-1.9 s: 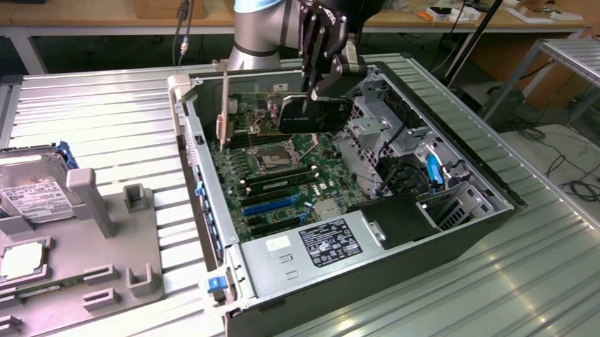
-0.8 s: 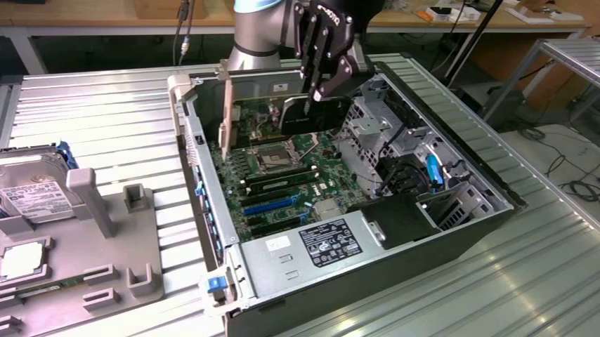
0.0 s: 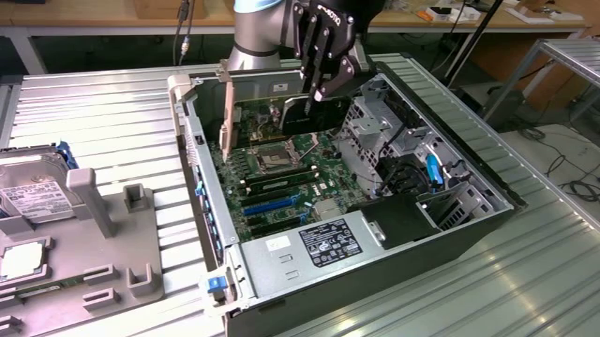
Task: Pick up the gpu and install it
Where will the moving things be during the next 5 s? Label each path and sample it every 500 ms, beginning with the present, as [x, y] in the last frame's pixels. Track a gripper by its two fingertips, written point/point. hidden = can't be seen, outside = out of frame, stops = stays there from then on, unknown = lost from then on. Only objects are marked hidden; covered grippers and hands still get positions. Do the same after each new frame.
green graphics card with black cooler: [286, 118] [288, 120] [289, 121] [291, 123] [292, 125] [292, 126] [292, 128] [291, 130] [291, 133] stops
gripper: [305, 100]/[311, 109] [307, 101]/[313, 110] [312, 102]/[318, 110] [312, 104]/[318, 113] [312, 108]/[318, 117] [312, 110]/[318, 119] [312, 110]/[317, 119] [311, 113]/[317, 122] [311, 115]/[316, 123] stops

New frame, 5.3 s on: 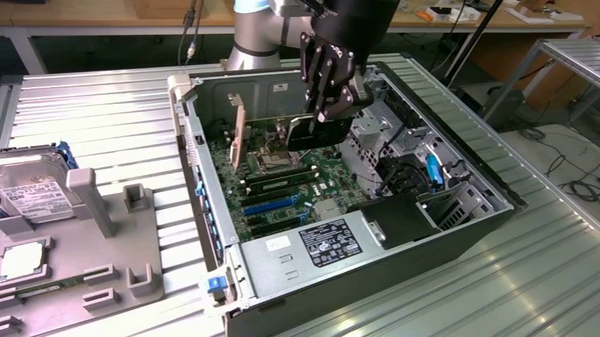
green graphics card with black cooler: [291, 136] [289, 136] [288, 136] [286, 136] [285, 137] [284, 138] [284, 140] stops
gripper: [310, 119]/[315, 128] [310, 119]/[315, 128] [308, 119]/[313, 128] [305, 117]/[309, 126] [304, 120]/[309, 129] [304, 121]/[308, 130] [302, 125]/[307, 133] [302, 128]/[306, 136] stops

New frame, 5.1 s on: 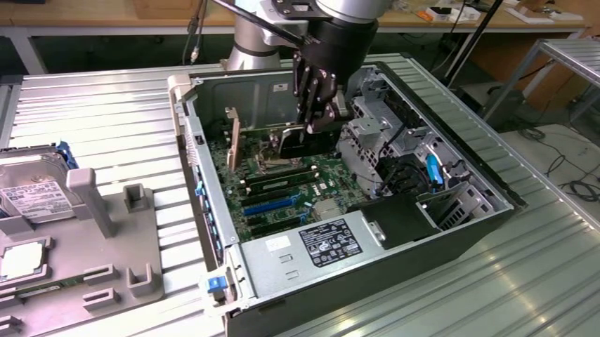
green graphics card with black cooler: [283, 145] [283, 148] [283, 152] [283, 152] [283, 153] [283, 155] [282, 158] [281, 161] [280, 164] [278, 167] [276, 172]
gripper: [301, 129]/[305, 138] [300, 132]/[304, 141] [300, 136]/[304, 144] [300, 137]/[304, 145] [300, 137]/[304, 145] [300, 137]/[304, 145] [300, 140]/[304, 148] [298, 143]/[302, 151] [295, 148]/[298, 156] [293, 152]/[296, 160] [291, 157]/[294, 165]

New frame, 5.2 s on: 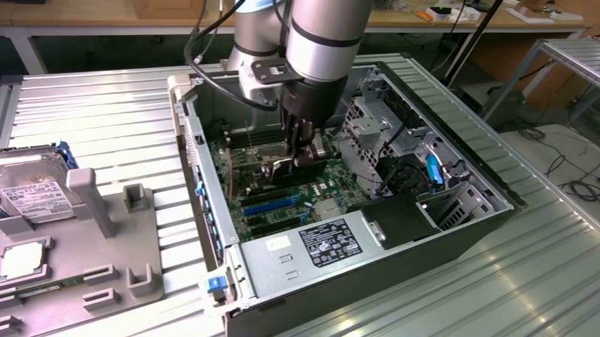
green graphics card with black cooler: [276, 173] [276, 175] [275, 177] [274, 179] [273, 183] [272, 185] [271, 187] stops
gripper: [291, 159]/[294, 167] [291, 163]/[295, 171] [290, 164]/[293, 172] [288, 166]/[291, 174] [287, 169]/[290, 177] [286, 172]/[289, 180] [285, 173]/[289, 181] [283, 174]/[286, 182] stops

